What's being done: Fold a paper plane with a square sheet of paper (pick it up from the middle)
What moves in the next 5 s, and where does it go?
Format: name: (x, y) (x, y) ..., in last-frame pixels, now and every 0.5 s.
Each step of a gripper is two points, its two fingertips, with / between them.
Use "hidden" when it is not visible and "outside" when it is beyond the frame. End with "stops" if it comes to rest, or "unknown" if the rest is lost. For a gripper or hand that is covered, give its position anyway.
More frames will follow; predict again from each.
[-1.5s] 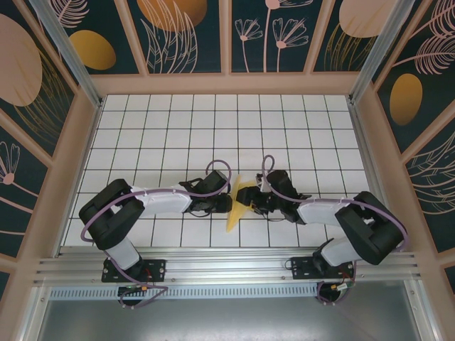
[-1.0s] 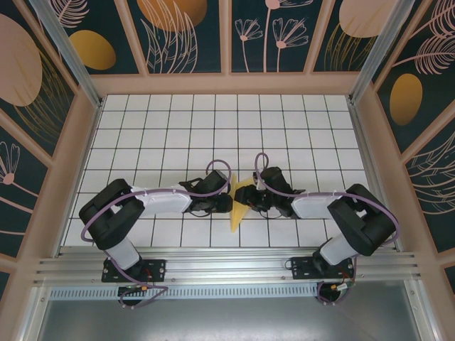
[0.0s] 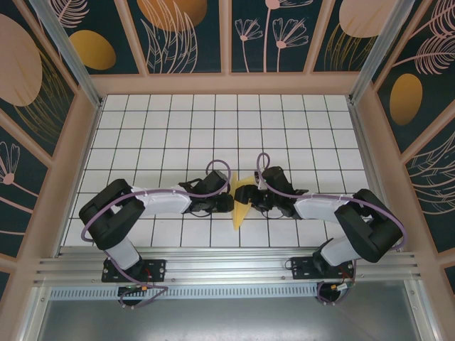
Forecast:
yellow folded paper: (242, 199) (242, 197) (242, 194) (242, 192) (238, 194) (233, 197) (228, 199) (228, 197) (230, 196) stops
robot's left gripper: (224, 206)/(231, 205) (224, 206)/(232, 205) (226, 205)/(235, 205) (211, 196)/(223, 194) (183, 197)/(198, 190) (167, 198)/(181, 188) (166, 201)/(182, 190) (180, 201)/(196, 193) (195, 201)/(212, 195) (208, 202)/(223, 197) (220, 201)/(231, 196)
robot's right gripper: (235, 196)/(245, 201) (236, 197)/(244, 201) (239, 199)/(243, 201) (243, 193)/(244, 193) (259, 186)/(260, 186) (236, 199)/(243, 196) (209, 198)/(228, 195) (230, 199)/(233, 199) (234, 202)/(237, 203) (239, 206)/(242, 207) (239, 206)/(242, 207)

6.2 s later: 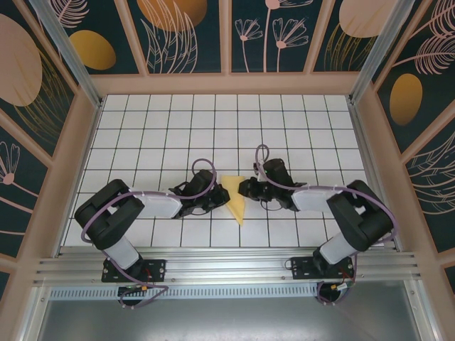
robot's left gripper: (227, 198)/(229, 197) (227, 200)/(228, 199) (227, 200)/(229, 199) (227, 200)/(228, 199) (227, 198)/(229, 198) (227, 197)/(229, 197) (227, 197)/(229, 197) (228, 197)/(230, 196) (217, 195)/(228, 189) (206, 193)/(218, 185) (214, 191)/(225, 184)
robot's right gripper: (238, 189)/(240, 190) (238, 187)/(240, 188) (235, 177)/(237, 178) (239, 175)/(242, 176) (244, 204)/(251, 202) (233, 216)/(241, 210) (232, 214)/(237, 209) (234, 210)/(235, 210) (237, 209)/(238, 209) stops

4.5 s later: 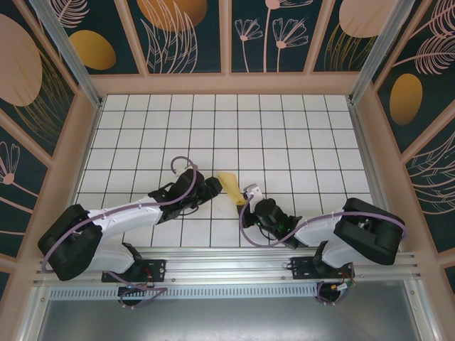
robot's left gripper: (206, 193)/(218, 185) (214, 191)/(226, 184) (224, 191)/(234, 185) (231, 191)/(241, 185) (232, 191)/(243, 185) (220, 193)/(235, 183) (222, 194)/(232, 187) (225, 193)/(229, 190) (226, 194)/(227, 192) (227, 193)/(229, 192) (217, 192)/(225, 187)

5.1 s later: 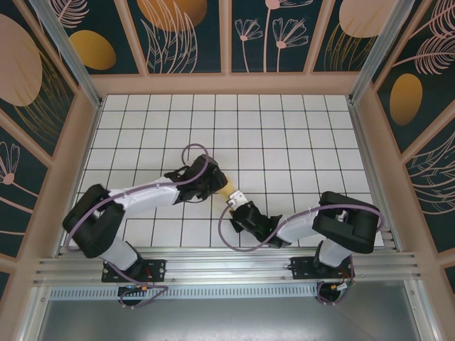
robot's left gripper: (212, 188)/(223, 181) (200, 187)/(211, 180) (220, 188)/(228, 183) (223, 190)/(231, 185) (225, 195)/(233, 189) stops
robot's right gripper: (234, 207)/(234, 207) (230, 205)/(230, 205) (229, 207)/(229, 207) (228, 209)/(229, 209) (228, 208)/(228, 208) (227, 208)/(228, 208) (228, 208)/(228, 208) (233, 211)/(233, 211) (233, 213)/(235, 214) (236, 217)/(236, 217) (236, 216)/(239, 216)

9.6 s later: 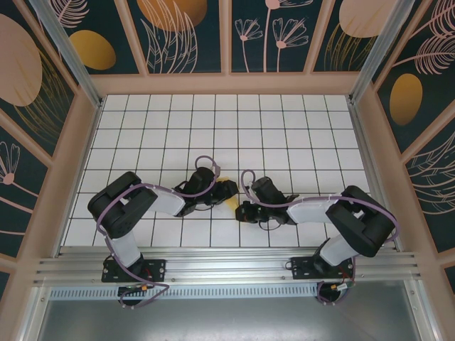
robot's right gripper: (236, 216)/(237, 216) (239, 216)/(239, 216) (244, 221)/(246, 221) (236, 208)/(237, 209) (241, 210)/(242, 210) (234, 205)/(235, 206) (235, 208)/(237, 209) (230, 206)/(232, 206) (234, 209)/(234, 209) stops

